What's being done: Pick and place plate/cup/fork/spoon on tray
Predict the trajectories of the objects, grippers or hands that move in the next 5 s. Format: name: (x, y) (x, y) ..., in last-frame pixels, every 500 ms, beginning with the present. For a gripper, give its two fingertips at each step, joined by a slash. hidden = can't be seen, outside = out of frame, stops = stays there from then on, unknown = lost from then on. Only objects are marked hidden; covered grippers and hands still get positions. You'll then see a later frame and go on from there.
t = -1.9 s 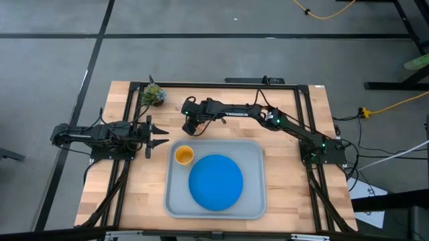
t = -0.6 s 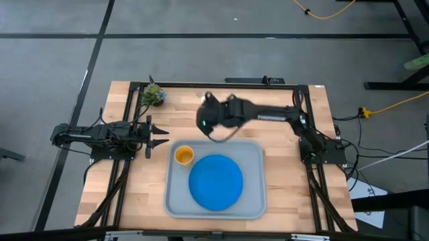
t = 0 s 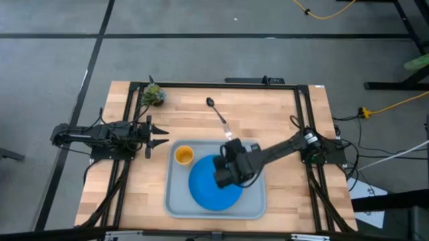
fork with wooden handle: (234, 144) (247, 172) (253, 180) stops
robot's right gripper: (233, 151)/(235, 151) (247, 176)/(249, 176) (252, 181)/(254, 181) (254, 183)/(258, 183) (252, 180)/(256, 180) (232, 158)/(236, 157) (216, 138)/(219, 136) (213, 113)/(217, 110) (217, 117)/(220, 115) stops

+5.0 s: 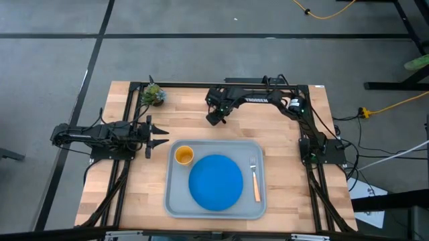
robot's right gripper: (218, 117)/(221, 114) (219, 119)/(222, 117) (219, 119)/(220, 119) (218, 119)/(218, 119) (217, 118)/(217, 118) (211, 113)/(212, 112) (212, 111)/(212, 111) (212, 112)/(214, 111) (212, 117)/(214, 116) (212, 113)/(214, 112) (215, 115)/(217, 114)

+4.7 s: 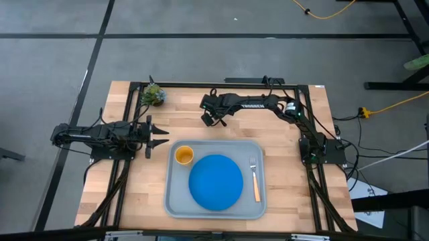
dark metal spoon: (216, 113) (216, 113) (219, 120) (227, 137) (235, 153) (243, 169) (247, 177) stops
robot's right gripper: (215, 114)/(217, 113) (215, 117)/(217, 115) (216, 118)/(216, 118) (215, 118)/(215, 118) (232, 144)/(232, 144) (245, 170)/(245, 170) (248, 179)/(248, 179) (247, 179)/(248, 179) (247, 180)/(248, 180) (246, 180)/(249, 179) (232, 184)/(235, 184)

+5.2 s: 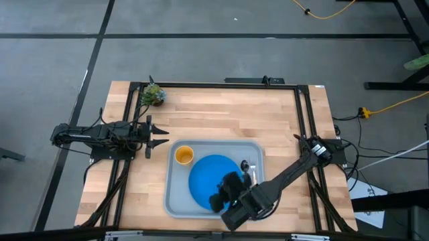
robot's right gripper: (218, 185)/(221, 183) (202, 200)/(202, 196) (211, 191)/(211, 187) (224, 177)/(223, 174) (240, 168)/(239, 164) (252, 161)/(251, 157) (259, 148)/(258, 145) (263, 141)/(263, 138) (267, 138)/(267, 135) stops

